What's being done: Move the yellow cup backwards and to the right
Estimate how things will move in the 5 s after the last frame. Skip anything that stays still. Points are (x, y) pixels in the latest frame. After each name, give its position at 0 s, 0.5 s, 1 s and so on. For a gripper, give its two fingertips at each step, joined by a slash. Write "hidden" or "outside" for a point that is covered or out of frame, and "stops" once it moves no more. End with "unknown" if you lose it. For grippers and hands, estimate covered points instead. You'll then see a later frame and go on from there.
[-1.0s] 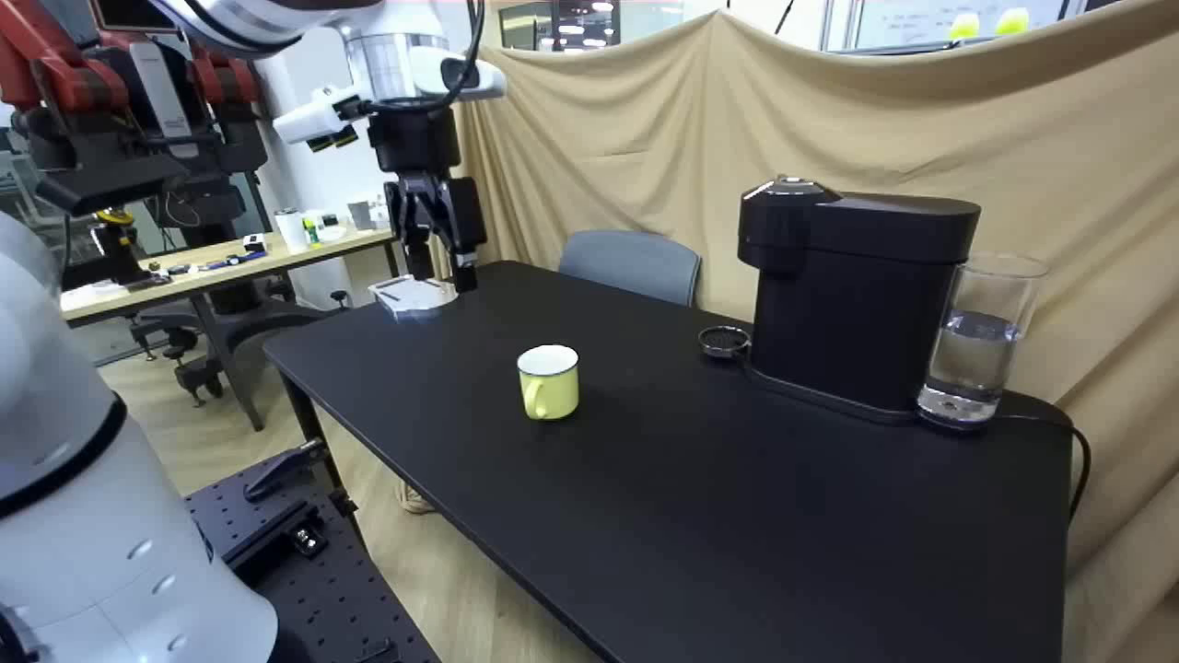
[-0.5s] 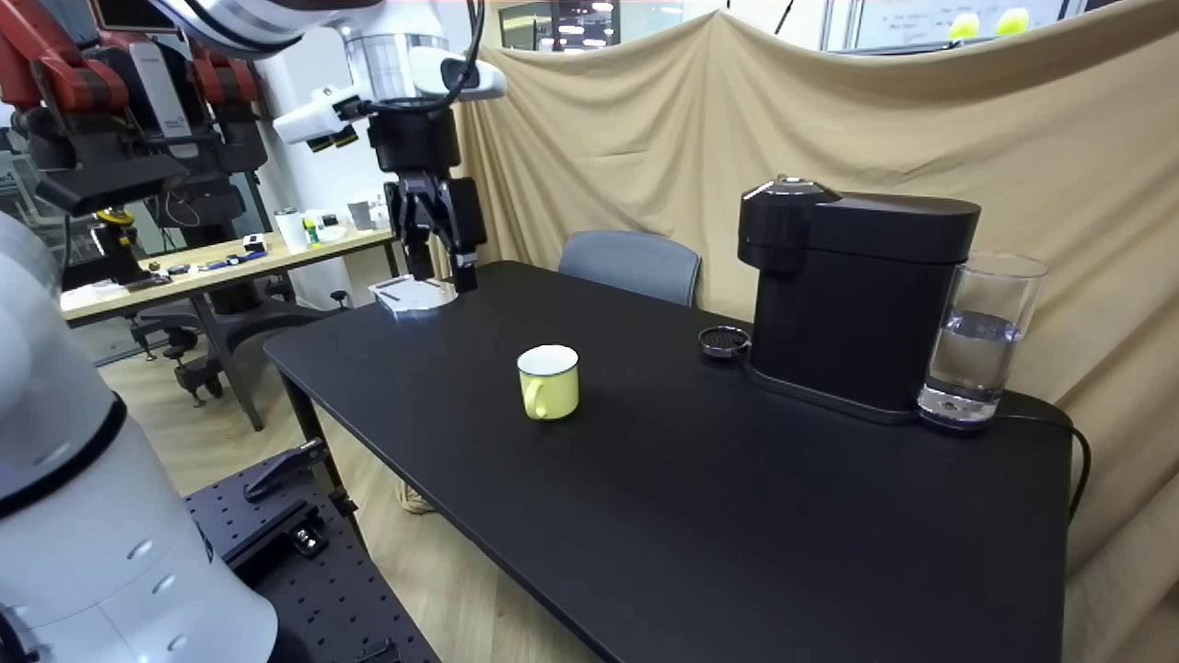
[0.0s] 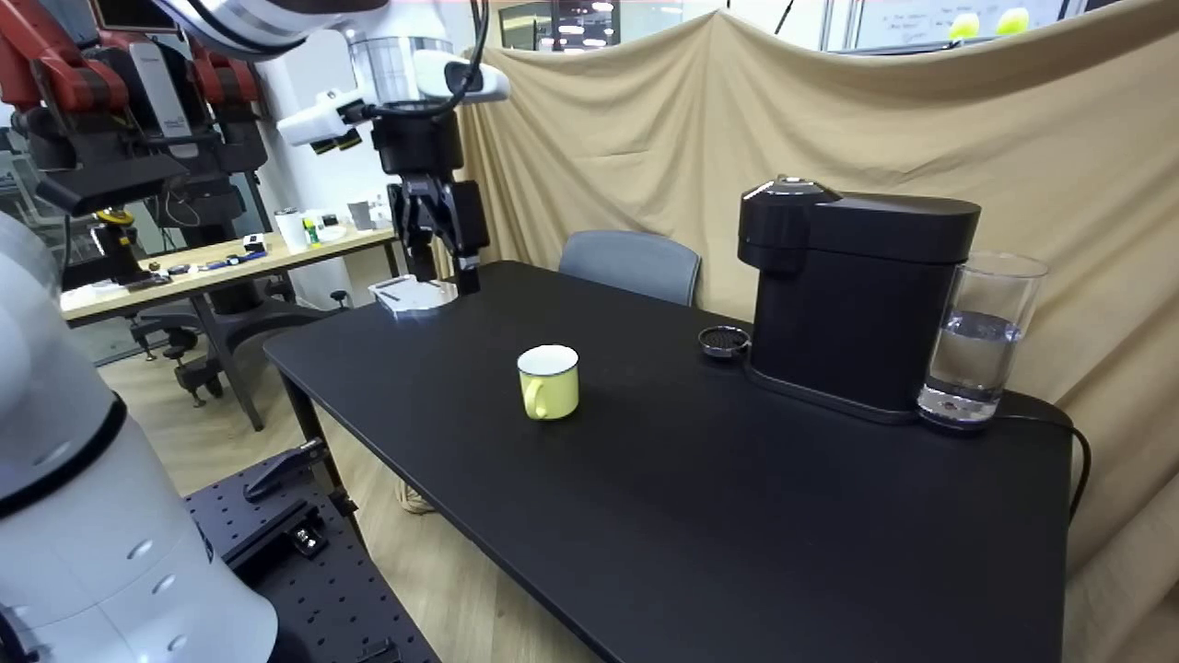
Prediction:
yellow cup: (547, 381) (547, 381) (547, 381) (547, 381) (547, 381) (547, 381) (539, 377) (533, 377) (564, 368) (604, 360) (626, 359)
gripper: (470, 290)/(431, 279) (567, 311)/(525, 295) (599, 337)/(556, 321) (601, 346)/(556, 332) (601, 376)/(555, 365) (596, 383)/(564, 375) (569, 382)/(560, 379) (560, 382)/(555, 380) (589, 372)/(584, 371) (636, 357)/(630, 356) (661, 369)/(656, 367)

